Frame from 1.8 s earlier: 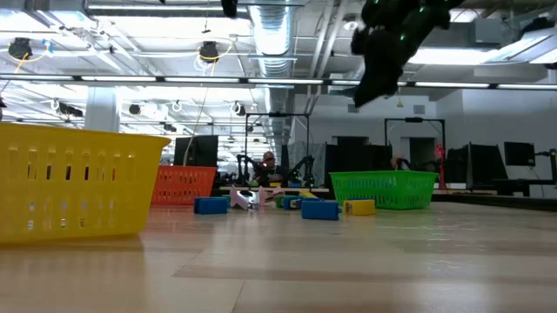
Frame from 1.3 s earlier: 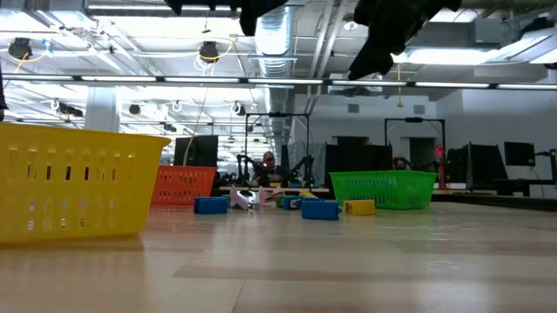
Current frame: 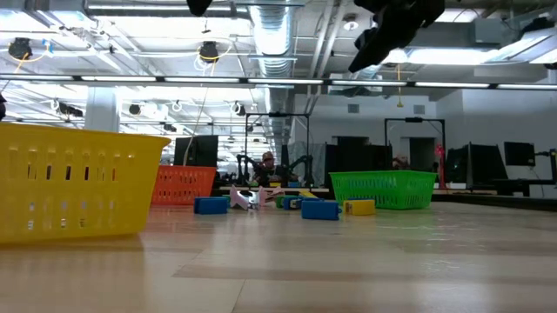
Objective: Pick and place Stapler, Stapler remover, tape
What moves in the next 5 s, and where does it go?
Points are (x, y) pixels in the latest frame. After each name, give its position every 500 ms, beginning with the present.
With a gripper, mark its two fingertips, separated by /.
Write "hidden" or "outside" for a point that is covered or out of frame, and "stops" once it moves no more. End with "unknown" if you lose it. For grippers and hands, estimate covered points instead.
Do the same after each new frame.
small yellow stapler: (359, 207) (359, 207) (359, 207) (359, 207) (359, 207) (359, 207) (359, 207) (359, 207) (350, 190) (330, 146) (309, 103)
robot's right gripper: (358, 62)/(350, 70) (361, 104)/(346, 111) (382, 150)/(355, 154) (383, 192)/(358, 194) (368, 189)/(343, 190) (366, 191)/(342, 192) (374, 207)/(351, 206) (376, 214)/(358, 213) (371, 214)/(362, 213) (345, 185)/(338, 184) (305, 121)/(302, 122)

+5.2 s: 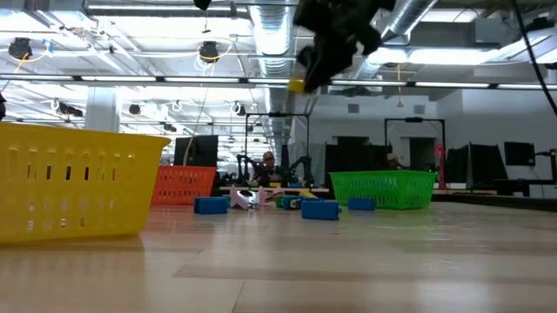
small yellow stapler: (301, 86) (311, 31) (310, 26) (302, 31) (296, 41) stops
robot's left gripper: outside outside (268, 14)/outside (282, 29)/(284, 16) (285, 34)/(287, 22) (288, 41)/(290, 31) (286, 43)/(288, 36) (289, 45)/(292, 37) (292, 47)/(295, 40) (296, 44)/(297, 40) (296, 44)/(297, 40)
robot's right gripper: (305, 91)/(302, 93) (315, 33)/(313, 34) (312, 30)/(310, 32) (306, 35)/(304, 37) (298, 54)/(297, 56) (299, 52)/(297, 54) stops

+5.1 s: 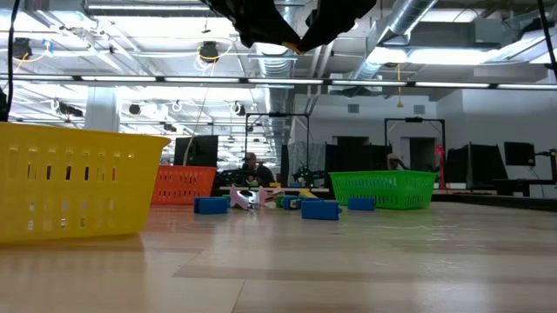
small yellow stapler: (293, 44) (293, 45) (288, 38) (273, 20) hidden hidden hidden hidden hidden hidden (76, 124)
robot's left gripper: (296, 43)/(297, 41) (296, 43)/(297, 40) (296, 41)/(296, 39) (280, 26)/(280, 23) outside outside outside outside outside outside (89, 97)/(69, 87)
robot's right gripper: (298, 49)/(296, 51) (300, 49)/(296, 53) (305, 41)/(298, 48) (310, 28)/(306, 35) (308, 43)/(307, 46) (285, 21)/(285, 21) (288, 42)/(288, 42) (338, 40)/(338, 40) (357, 26)/(357, 26) (351, 30)/(351, 30) (349, 24)/(349, 24)

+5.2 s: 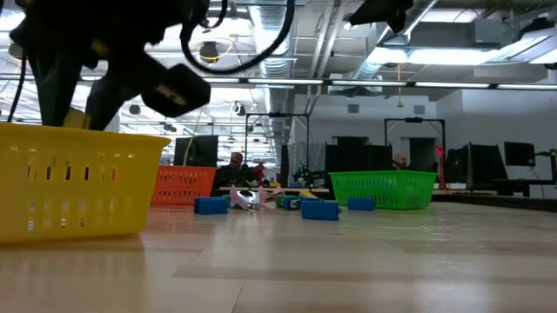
small yellow stapler: (76, 124) (72, 124) (50, 180) (37, 217) stops
robot's left gripper: (75, 140)/(54, 132) (81, 142)/(53, 132) (105, 125)/(51, 103) (172, 14)/outside outside (219, 1)/outside stops
robot's right gripper: (349, 22)/(349, 22) (349, 23)/(349, 23) (350, 22)/(350, 22) (352, 26)/(352, 26) (350, 21)/(350, 21) (363, 17)/(362, 21) (360, 60)/(352, 72) (388, 127)/(363, 131) (369, 139)/(344, 141) (356, 150)/(336, 152) (354, 164)/(335, 165)

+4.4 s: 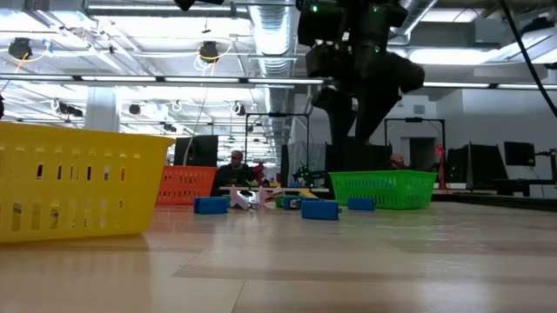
robot's right gripper: (358, 146)/(336, 149) (346, 155)/(328, 156) (350, 182)/(337, 183) (350, 165)/(347, 167) (346, 163)/(344, 159) (361, 185)/(357, 177) (350, 179)/(350, 179) (346, 184)/(346, 184) (357, 194)/(357, 194) (357, 199)/(357, 199) (337, 172)/(337, 172)

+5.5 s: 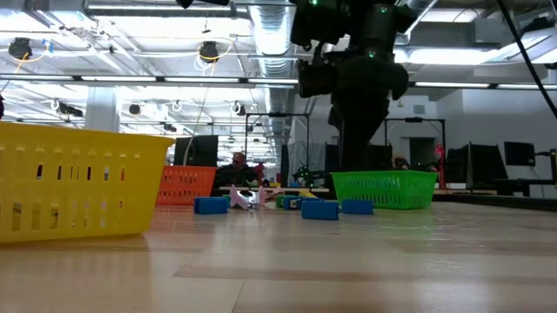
small blue stapler: (357, 206) (357, 206) (357, 206) (356, 206) (353, 202) (344, 188) hidden hidden hidden hidden hidden
robot's left gripper: (227, 2)/outside (227, 2)/outside (227, 2)/outside (227, 2)/outside (227, 2)/outside (228, 1)/outside outside outside outside outside outside
robot's right gripper: (345, 169)/(343, 170) (347, 186)/(341, 187) (365, 208)/(359, 206) (353, 205)/(352, 204) (351, 204)/(351, 203) (329, 169)/(328, 170) (305, 57)/(306, 61) outside outside outside outside

